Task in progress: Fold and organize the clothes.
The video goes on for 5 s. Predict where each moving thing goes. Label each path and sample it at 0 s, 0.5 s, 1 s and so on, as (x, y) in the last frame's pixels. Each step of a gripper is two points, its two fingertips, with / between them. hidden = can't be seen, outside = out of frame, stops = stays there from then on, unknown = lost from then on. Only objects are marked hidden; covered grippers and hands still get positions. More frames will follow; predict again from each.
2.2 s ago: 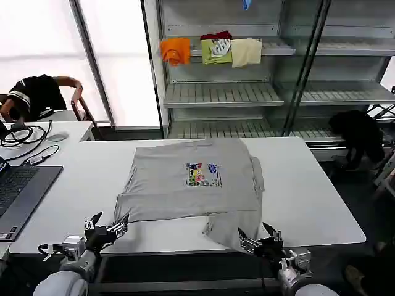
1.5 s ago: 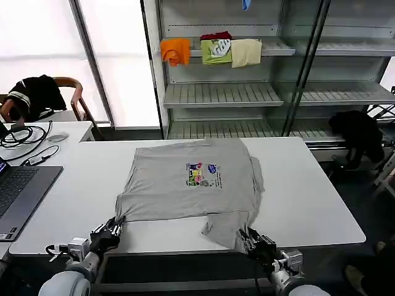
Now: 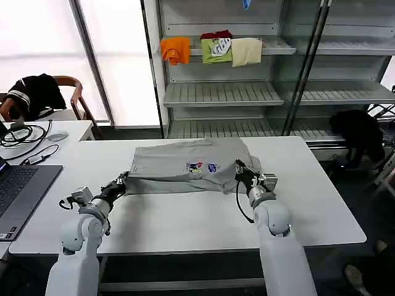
gray printed T-shirt: (194, 168) (194, 168) (193, 167) (193, 167) (193, 167) (194, 167) (195, 170) (195, 179) (192, 196) (190, 203) (189, 204)
robot's left gripper: (127, 172)/(127, 172) (119, 172)/(137, 169) (115, 170)/(134, 168) (120, 181)/(140, 181) (126, 185)/(136, 185) (133, 188)/(133, 188) (133, 188)/(133, 188) (123, 202)/(123, 202) (116, 220)/(116, 220) (92, 231)/(116, 227) (83, 213)/(109, 209)
robot's right gripper: (236, 155)/(236, 155) (237, 152)/(239, 152) (235, 147)/(253, 148) (249, 166)/(269, 164) (255, 182)/(255, 182) (253, 185)/(253, 185) (252, 185)/(252, 185) (258, 201)/(258, 201) (257, 225)/(257, 225) (249, 229)/(272, 226) (250, 204)/(274, 201)

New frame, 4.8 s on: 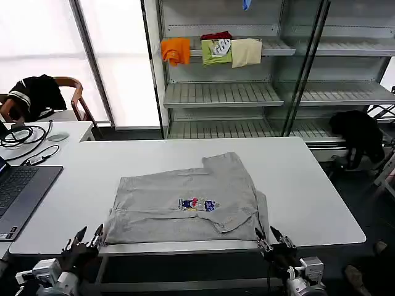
gray printed T-shirt: (189, 204) (189, 204) (189, 204) (189, 204) (188, 203) (185, 201) (184, 203) (184, 206) (183, 210) (182, 212) (181, 213)
robot's left gripper: (79, 225)/(105, 221) (96, 189)/(119, 188) (113, 173)/(133, 174) (119, 173)/(137, 175) (131, 174)/(131, 174) (130, 173)/(130, 173) (128, 165)/(128, 165) (126, 170)/(127, 170) (122, 182)/(123, 182) (115, 190)/(132, 191) (105, 192)/(124, 193)
robot's right gripper: (252, 220)/(275, 217) (243, 176)/(264, 173) (232, 153)/(249, 152) (222, 153)/(239, 152) (229, 157)/(229, 157) (230, 154)/(230, 154) (234, 149)/(234, 149) (241, 155)/(241, 155) (242, 174)/(242, 174) (236, 191)/(256, 188) (249, 189)/(270, 186)

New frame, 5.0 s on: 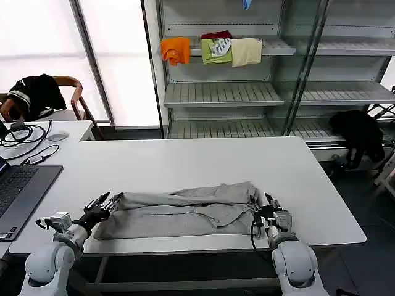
gray printed T-shirt: (181, 213) (182, 213) (183, 213) (183, 213) (163, 210) (146, 207) (134, 205) (143, 206) (148, 207) stops
robot's left gripper: (105, 192)/(124, 193) (104, 199)/(125, 198) (112, 206)/(122, 205) (120, 206)/(120, 206) (92, 189)/(92, 189) (51, 160)/(52, 160) (123, 171)/(123, 172) (166, 181)/(166, 181) (167, 183)/(188, 191) (154, 173)/(176, 178) (104, 181)/(126, 182)
robot's right gripper: (249, 189)/(270, 186) (248, 166)/(271, 165) (252, 166)/(275, 165) (256, 167)/(279, 167) (256, 169)/(278, 168) (253, 172)/(275, 171) (259, 176)/(281, 175) (260, 177)/(282, 176) (259, 178)/(281, 177) (257, 178)/(279, 177) (252, 179)/(274, 177)

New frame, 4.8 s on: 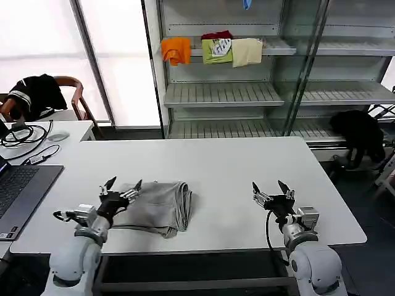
gray printed T-shirt: (149, 207) (149, 207) (149, 207) (150, 207) (145, 207) (80, 187) (94, 195) (115, 200) (160, 195) (169, 197) (170, 198)
robot's left gripper: (116, 177)/(138, 179) (102, 190)/(122, 190) (117, 198)/(120, 198) (123, 203)/(123, 203) (116, 196)/(116, 196) (51, 162)/(51, 162) (66, 166)/(67, 166) (151, 191)/(152, 191) (186, 180)/(206, 189) (187, 177)/(208, 183) (143, 165)/(164, 167)
robot's right gripper: (253, 178)/(275, 177) (252, 181)/(275, 179) (254, 180)/(276, 179) (255, 178)/(277, 177) (257, 178)/(279, 176) (255, 178)/(277, 177) (261, 183)/(282, 182) (266, 183)/(288, 183) (256, 183)/(278, 182) (229, 186)/(249, 185) (208, 189)/(208, 189)

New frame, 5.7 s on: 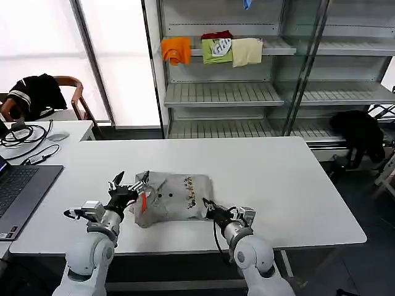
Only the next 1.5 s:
gray printed T-shirt: (171, 198) (178, 199) (185, 200) (191, 201)
robot's left gripper: (127, 171)/(148, 170) (127, 176)/(148, 175) (124, 179)/(145, 178) (124, 183)/(146, 183)
robot's right gripper: (204, 196)/(204, 196) (214, 198)/(232, 198) (237, 199)/(258, 194) (261, 191)/(284, 184)

